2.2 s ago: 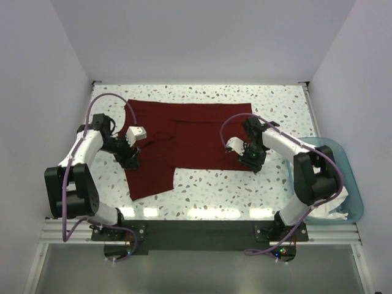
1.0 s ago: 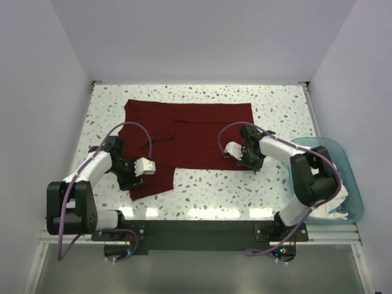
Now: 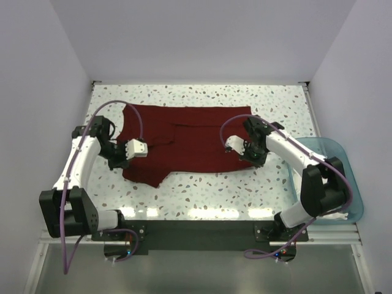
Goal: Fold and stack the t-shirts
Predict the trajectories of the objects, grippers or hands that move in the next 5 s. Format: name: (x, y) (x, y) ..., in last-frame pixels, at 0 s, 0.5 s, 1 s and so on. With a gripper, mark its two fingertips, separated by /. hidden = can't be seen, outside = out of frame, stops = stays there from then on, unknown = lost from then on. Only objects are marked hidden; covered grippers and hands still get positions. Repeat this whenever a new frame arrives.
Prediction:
dark red t-shirt: (184, 142) (186, 134) (187, 129) (187, 129) (187, 129) (187, 129) (187, 129) (188, 129) (189, 132) stops
robot's left gripper: (128, 167)/(128, 167) (130, 138)/(130, 139) (133, 119)/(133, 119) (138, 119)/(138, 119) (137, 117)/(137, 118) (138, 117)/(138, 117) (125, 110)/(131, 116) (130, 140)/(134, 142) (131, 150)/(136, 152) (132, 129)/(140, 130) (133, 137)/(140, 135)
robot's right gripper: (256, 166)/(256, 166) (256, 144)/(256, 144) (254, 132)/(254, 132) (254, 133)/(254, 133) (254, 135)/(254, 135) (253, 133)/(254, 133) (255, 128)/(258, 123) (249, 146)/(251, 144) (254, 151)/(257, 148) (203, 133)/(205, 126) (165, 151)/(166, 143)

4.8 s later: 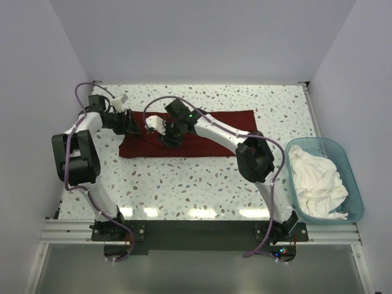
robot's left gripper: (134, 133)/(141, 132) (132, 138)/(140, 137) (132, 139)/(140, 137) (132, 140)/(140, 138) (132, 137)/(140, 135) (136, 131)/(145, 128) (137, 129)/(145, 126) (141, 121)/(146, 120) (143, 115)/(143, 115) (148, 111)/(148, 111) (148, 116)/(148, 116)
robot's right gripper: (169, 147)/(169, 138) (162, 150)/(162, 142) (161, 149)/(161, 142) (161, 148)/(161, 145) (161, 141)/(161, 141) (167, 127)/(167, 127) (169, 121)/(169, 121) (173, 121)/(173, 121) (174, 119)/(174, 119) (177, 118)/(177, 118) (181, 118)/(181, 118)

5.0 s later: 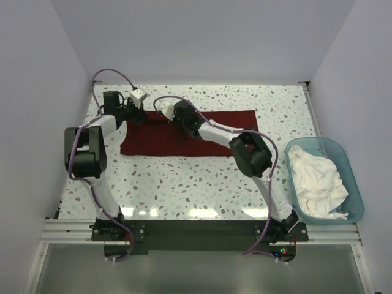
dark red t-shirt: (191, 134) (191, 134) (191, 134) (191, 134) (192, 134) (193, 135) (194, 137) (194, 142) (191, 146) (190, 148) (190, 150)
robot's left gripper: (148, 115)/(148, 115) (152, 118)/(152, 118) (155, 134)/(156, 138) (152, 121)/(154, 126) (165, 124)/(167, 127) (160, 124)/(164, 129) (149, 142)/(153, 143) (157, 112)/(161, 114) (155, 98)/(163, 102) (161, 122)/(167, 125) (172, 117)/(179, 120)
robot's right gripper: (181, 118)/(181, 118) (183, 119)/(184, 118) (185, 122)/(188, 117) (196, 113)/(198, 110) (213, 113)/(215, 111) (232, 114)/(235, 111) (235, 125)/(236, 122) (231, 169)/(232, 166) (225, 170)/(226, 166) (222, 179)/(222, 177) (215, 167)/(216, 164)

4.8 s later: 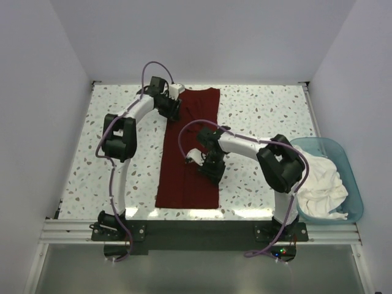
dark red t-shirt: (190, 150) (190, 150) (190, 147) (191, 142) (192, 141) (192, 141) (192, 141) (192, 141) (192, 141) (192, 131) (192, 125)
robot's left gripper: (173, 117)/(179, 120) (170, 109)/(177, 113) (171, 117)/(176, 120) (170, 112)/(176, 116) (151, 99)/(160, 113) (163, 169)/(161, 189) (167, 186)/(163, 198) (167, 192)/(165, 196) (167, 192)/(167, 193) (169, 158)/(168, 159) (170, 130)/(170, 130)
robot's right gripper: (215, 185)/(217, 182) (208, 130)/(209, 129) (214, 124)/(216, 122) (215, 117)/(217, 114) (213, 109)/(226, 93) (216, 190)/(213, 170) (218, 198)/(214, 186) (215, 194)/(214, 192) (215, 195)/(215, 195) (213, 163)/(213, 163) (210, 136)/(210, 136)

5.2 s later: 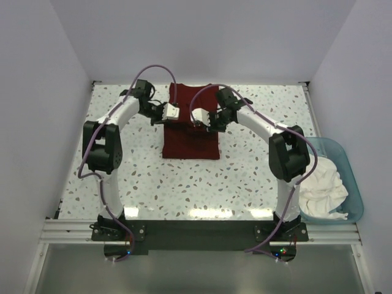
dark red t-shirt: (192, 123) (192, 121) (192, 121) (192, 121) (192, 121) (192, 121) (193, 117) (194, 115) (195, 145) (195, 161) (194, 153)
robot's left gripper: (171, 123)/(171, 124) (169, 119)/(169, 122) (170, 117)/(170, 118) (166, 108)/(167, 116) (164, 137)/(165, 144) (168, 152)/(167, 160) (167, 149)/(167, 149) (169, 127)/(169, 127) (165, 155)/(165, 155) (168, 144)/(168, 144) (174, 125)/(174, 126)
robot's right gripper: (209, 131)/(209, 131) (209, 128)/(209, 128) (212, 129)/(212, 129) (214, 124)/(216, 116) (211, 147)/(212, 142) (213, 160)/(213, 155) (215, 152)/(215, 152) (219, 125)/(219, 124) (227, 149)/(227, 149) (225, 147)/(225, 147) (221, 132)/(221, 132)

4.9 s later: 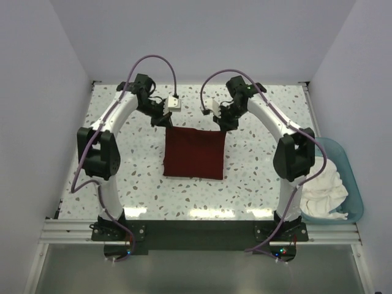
dark red t-shirt: (194, 153) (195, 154) (193, 181) stops
robot's left gripper: (172, 127)/(172, 127) (174, 133)/(174, 133) (170, 157)/(170, 158) (187, 148)/(186, 156) (195, 159)/(194, 164) (196, 163)/(196, 163) (199, 158)/(199, 158) (196, 149)/(195, 154) (173, 140)/(174, 149) (172, 148)/(172, 156) (173, 152)/(174, 158)
robot's right gripper: (222, 132)/(222, 132) (221, 139)/(221, 139) (220, 163)/(220, 161) (212, 146)/(213, 145) (204, 150)/(205, 150) (195, 161)/(196, 161) (194, 165)/(194, 165) (198, 155)/(199, 154) (213, 149)/(215, 145) (221, 162)/(223, 159) (223, 165)/(224, 164)

